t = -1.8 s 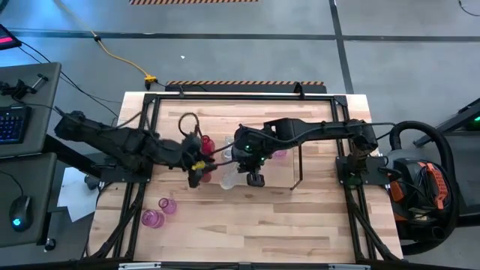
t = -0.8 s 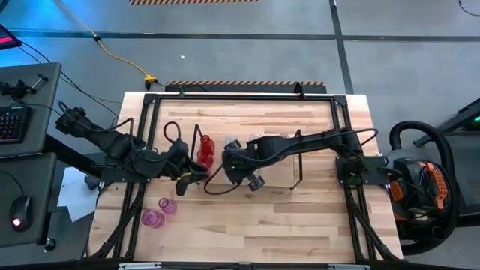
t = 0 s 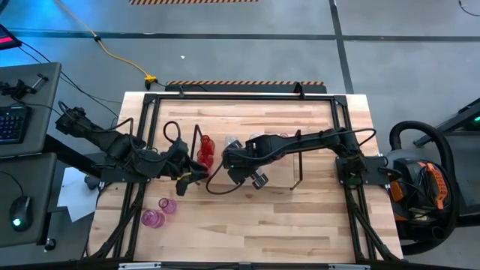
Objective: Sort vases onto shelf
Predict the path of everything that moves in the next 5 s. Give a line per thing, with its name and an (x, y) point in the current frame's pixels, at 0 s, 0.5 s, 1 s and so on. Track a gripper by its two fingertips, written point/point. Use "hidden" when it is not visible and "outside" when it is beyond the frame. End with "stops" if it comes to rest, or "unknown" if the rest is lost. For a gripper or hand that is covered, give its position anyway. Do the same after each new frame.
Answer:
robot's right gripper: (240, 169)/(240, 169) (239, 171)/(237, 169) (235, 172)/(234, 169) (235, 172)/(233, 170) (234, 172)/(232, 170) (231, 172)/(229, 169) (231, 168)/(229, 166) (233, 172)/(232, 170) stops

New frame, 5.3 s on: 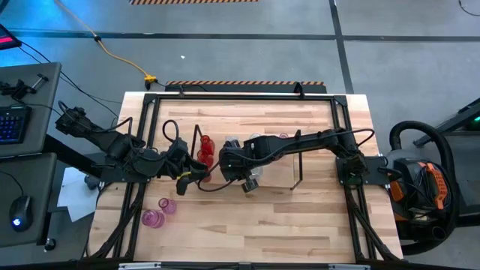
robot's left gripper: (208, 168)/(210, 174) (208, 168)/(210, 174) (207, 168)/(209, 175) (183, 183)/(184, 190) (151, 195)/(151, 203) (148, 189)/(149, 197) (152, 189)/(154, 193) (152, 193)/(152, 193) (155, 199)/(155, 199) (157, 202)/(157, 202) (161, 207)/(161, 207)
robot's right gripper: (233, 173)/(231, 168) (231, 166)/(230, 162) (243, 160)/(243, 155) (259, 148)/(261, 143) (255, 152)/(258, 148) (255, 158)/(259, 155) (257, 162)/(260, 158) (257, 163)/(260, 158) (257, 166)/(260, 161) (258, 170)/(261, 165) (258, 173)/(261, 168)

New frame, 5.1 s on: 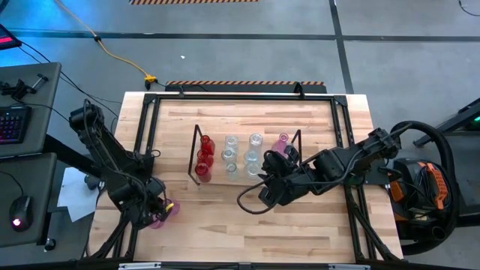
small pink glass vase: (171, 207) (179, 208) (187, 210) (190, 210) (190, 210) (193, 209) (198, 206) (203, 204) (206, 203) stops
robot's left gripper: (161, 206)/(161, 206) (169, 207)/(169, 207) (183, 205)/(183, 205) (178, 212)/(178, 212) (176, 215)/(176, 215) (181, 215)/(181, 215) (195, 214)/(195, 214) (191, 208)/(191, 208) (198, 207)/(198, 207) (193, 214)/(193, 214) (193, 213)/(193, 213)
robot's right gripper: (258, 173)/(261, 169) (258, 173)/(261, 169) (259, 176)/(262, 171) (265, 179)/(268, 174) (266, 181)/(268, 176) (267, 186)/(270, 181) (268, 189)/(270, 184) (269, 191)/(271, 186) (268, 190)/(270, 185) stops

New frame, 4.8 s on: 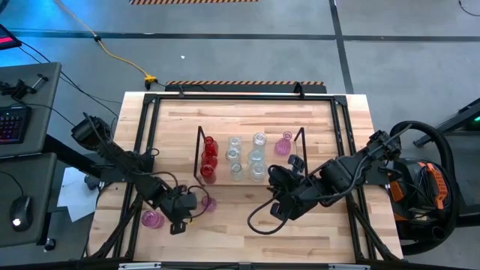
small pink glass vase: (208, 203) (208, 203) (209, 203) (212, 202) (214, 201) (217, 200) (223, 200) (232, 199) (237, 198) stops
robot's left gripper: (190, 216)/(190, 216) (197, 209)/(197, 209) (205, 212)/(205, 212) (216, 214)/(216, 214) (209, 215)/(209, 215) (211, 201)/(211, 201) (217, 200)/(217, 200) (227, 199)/(227, 199) (234, 201)/(234, 201) (231, 202)/(231, 202) (210, 190)/(210, 190)
robot's right gripper: (267, 187)/(270, 182) (266, 188)/(268, 183) (266, 189)/(268, 184) (268, 195)/(269, 189) (271, 198)/(272, 193) (272, 200)/(273, 195) (272, 200)/(273, 195) (272, 200)/(273, 194) (272, 201)/(273, 195) (265, 198)/(266, 193) (247, 193)/(249, 188)

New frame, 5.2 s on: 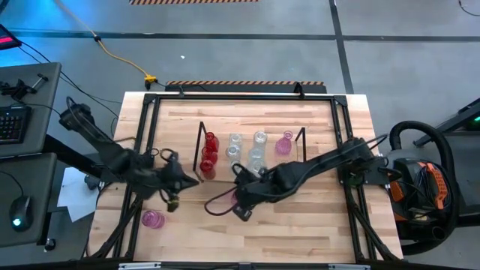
small pink glass vase: (239, 199) hidden hidden hidden hidden hidden hidden hidden hidden (262, 189) (283, 175)
robot's left gripper: (200, 184)/(200, 184) (182, 178)/(182, 178) (179, 184)/(179, 184) (179, 185)/(179, 185) (178, 185)/(178, 185) (177, 186)/(177, 186) (177, 186)/(177, 186) (178, 185)/(178, 185) stops
robot's right gripper: (241, 198)/(244, 193) (233, 202)/(237, 200) (232, 203)/(237, 200) (241, 197)/(247, 194) (235, 195)/(241, 192) (239, 198)/(243, 195) (241, 205)/(242, 205) (257, 209)/(257, 209) (263, 202)/(263, 202) (258, 193)/(258, 193) (284, 167)/(284, 167)

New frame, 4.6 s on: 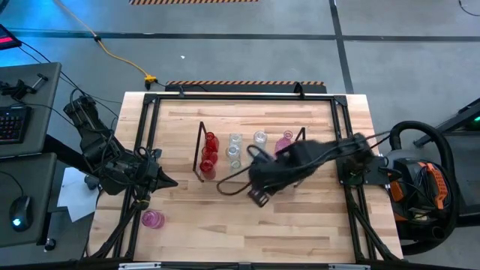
small pink glass vase: (262, 189) (289, 171) (283, 167) (281, 161) stops
robot's left gripper: (178, 185)/(178, 185) (179, 182)/(179, 182) (180, 176)/(180, 176) stops
robot's right gripper: (264, 188)/(264, 188) (294, 168)/(294, 168) (290, 166)/(290, 166) (285, 157)/(286, 157) (282, 162)/(282, 162) (285, 160)/(285, 160) (285, 160)/(285, 159) (285, 160)/(286, 159) (287, 157)/(289, 156) (285, 156)/(286, 156) (282, 156)/(283, 155)

